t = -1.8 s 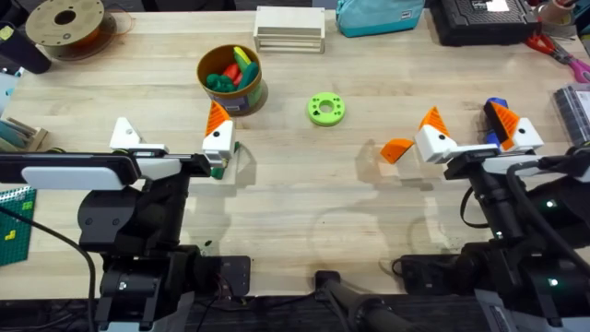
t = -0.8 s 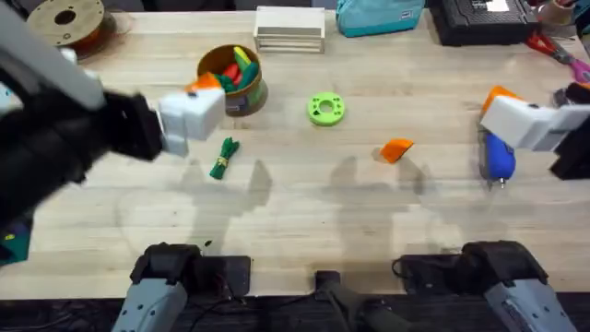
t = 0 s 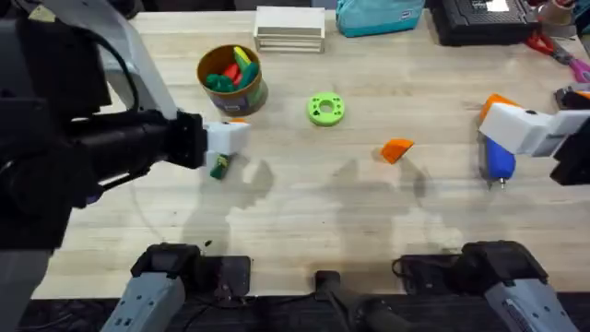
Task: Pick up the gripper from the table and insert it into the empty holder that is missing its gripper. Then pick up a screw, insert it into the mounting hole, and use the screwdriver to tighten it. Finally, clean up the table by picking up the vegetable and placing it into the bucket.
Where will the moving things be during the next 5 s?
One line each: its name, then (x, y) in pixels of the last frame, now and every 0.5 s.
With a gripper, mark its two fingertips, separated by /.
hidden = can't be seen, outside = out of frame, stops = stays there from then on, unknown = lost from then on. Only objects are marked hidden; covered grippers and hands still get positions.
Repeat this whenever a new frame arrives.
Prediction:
left gripper: (129, 101)/(245, 120) (204, 66)/(295, 105) (219, 23)/(313, 86) (244, 86)/(327, 148) (259, 123)/(331, 184) (263, 131)/(331, 193) (267, 134)/(333, 199) (274, 139)/(336, 209) (280, 147)/(339, 218) stops
right gripper: (490, 96)/(562, 92) (489, 99)/(561, 95) (489, 99)/(561, 95) (489, 99)/(561, 95) (489, 99)/(561, 95) (489, 99)/(561, 95) (473, 111)/(541, 105) (438, 131)/(491, 119) (390, 153)/(417, 132) (381, 158)/(399, 138) (384, 158)/(395, 144)

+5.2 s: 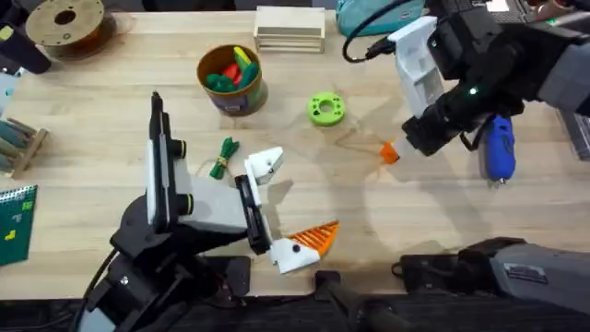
orange gripper finger: (394, 150) (369, 143) (322, 153) (304, 161) (302, 163) (295, 158) (273, 157) (264, 151) (266, 153) (269, 155) (275, 161)
left gripper: (282, 148)/(339, 220) (282, 148)/(339, 220) (282, 148)/(339, 220) (281, 148)/(338, 219) (282, 148)/(339, 220) (277, 145)/(337, 214) (270, 139)/(333, 199) (259, 134)/(326, 184) (263, 136)/(328, 189) (266, 138)/(331, 194) (282, 150)/(334, 209)
right gripper: (389, 154)/(393, 148) (368, 143)/(370, 141) (328, 152)/(330, 154) (313, 158)/(315, 163) (311, 159)/(314, 165) (305, 153)/(308, 160) (279, 153)/(282, 161) (267, 147)/(271, 155) (269, 148)/(273, 157) (271, 149)/(275, 158) (267, 152)/(280, 161)

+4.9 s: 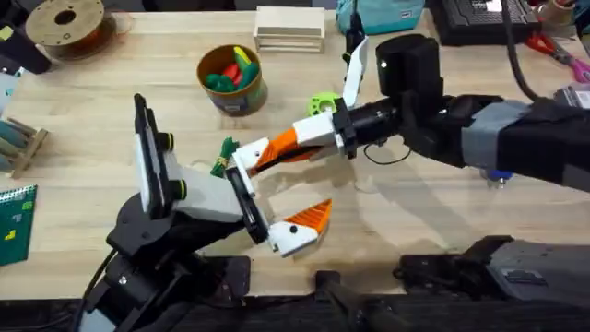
orange gripper finger: (270, 156) (292, 178) stops
small black screw: (316, 113) hidden hidden (316, 113) hidden hidden hidden hidden hidden (319, 113) (292, 156)
left gripper: (268, 139)/(332, 198) (324, 183)/(339, 244) stops
right gripper: (271, 149)/(277, 160) (258, 154)/(287, 160) (272, 123)/(292, 133) (308, 83)/(334, 87) (310, 112)/(331, 106) (309, 119)/(325, 110) (310, 119)/(321, 111) (314, 116)/(319, 112) (322, 102)/(326, 101) (319, 108)/(322, 110) (292, 151)/(295, 154)

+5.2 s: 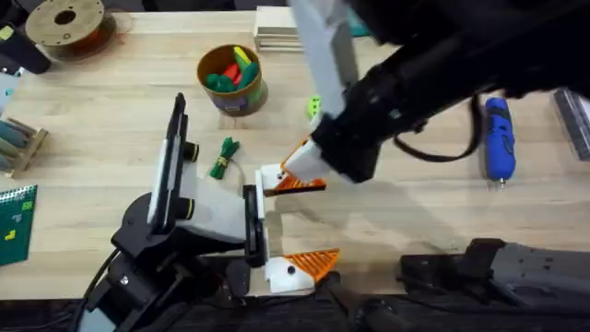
small black screw: (281, 174) (278, 177) hidden hidden hidden (279, 175) (280, 177) (280, 182) (277, 184) stops
left gripper: (325, 186)/(340, 248) (325, 186)/(340, 248) (325, 187)/(340, 249) (325, 188)/(340, 250) (325, 186)/(340, 248) (325, 185)/(340, 245) (326, 187)/(340, 246) (327, 190)/(337, 232) (324, 185)/(328, 202) (323, 182)/(324, 184) (323, 182)/(324, 184)
right gripper: (281, 169)/(284, 172) (277, 172)/(280, 174) (277, 174)/(281, 176) (277, 176)/(281, 177) (277, 176)/(281, 175) (274, 198)/(302, 157) (326, 192)/(355, 139) (366, 227)/(387, 177) (361, 193)/(390, 160) (388, 158)/(426, 144) (463, 122)/(511, 129)

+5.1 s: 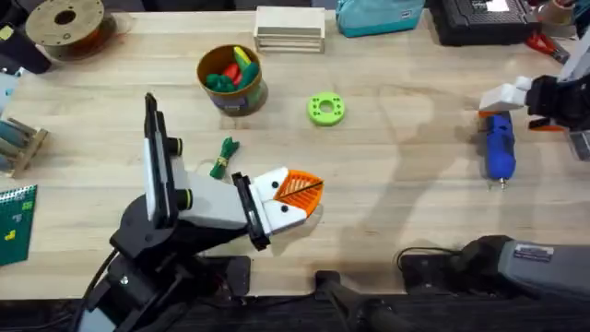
blue electric screwdriver: (500, 141) (500, 141) (500, 141) (499, 140) (496, 122) (478, 85) (375, 71) (318, 64) (300, 64) (291, 69) (284, 74)
right gripper: (478, 114)/(528, 126) (474, 113)/(521, 121) (472, 125)/(506, 133) (480, 123)/(501, 131) (486, 100)/(504, 112) (468, 60)/(488, 67) (362, 55)/(387, 43) (303, 52)/(330, 29) (285, 58)/(316, 25) (275, 70)/(307, 32) (265, 81)/(299, 41)

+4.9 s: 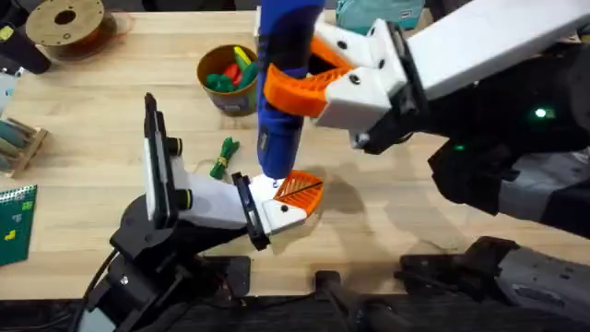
blue electric screwdriver: (285, 74) (283, 76) (281, 79) (281, 80) (277, 82) (275, 86) (277, 83) (280, 79) (279, 81) (277, 84) (276, 86)
right gripper: (266, 81)/(300, 41) (264, 83)/(297, 42) (263, 85)/(295, 45) (263, 85)/(295, 45) (258, 85)/(290, 47) (257, 87)/(288, 49) (259, 84)/(291, 47) (261, 80)/(294, 44) (261, 81)/(293, 45) (259, 84)/(290, 47) (258, 86)/(289, 49)

